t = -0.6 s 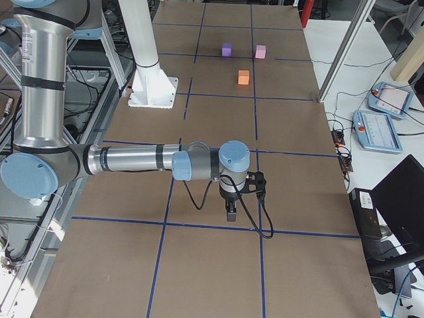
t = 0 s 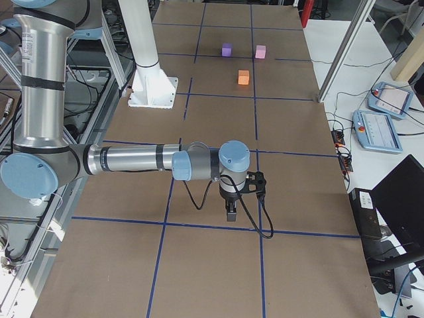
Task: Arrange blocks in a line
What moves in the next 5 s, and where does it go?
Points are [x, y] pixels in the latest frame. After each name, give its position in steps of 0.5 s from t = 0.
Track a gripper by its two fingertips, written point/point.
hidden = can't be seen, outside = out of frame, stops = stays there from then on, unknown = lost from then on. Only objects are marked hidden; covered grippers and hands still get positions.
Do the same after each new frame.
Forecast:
orange cube: [244, 77] [244, 77] [244, 77] [244, 77] [244, 77] [244, 77] [244, 75] [244, 66] [245, 57] [244, 50] [243, 48]
right gripper: outside outside outside [257, 28]/[257, 23] [254, 55]/[254, 49] [251, 73]/[251, 66] [247, 74]/[247, 68] [246, 67]/[246, 61] [244, 59]/[245, 54] [242, 53]/[244, 49] [241, 51]/[242, 47]

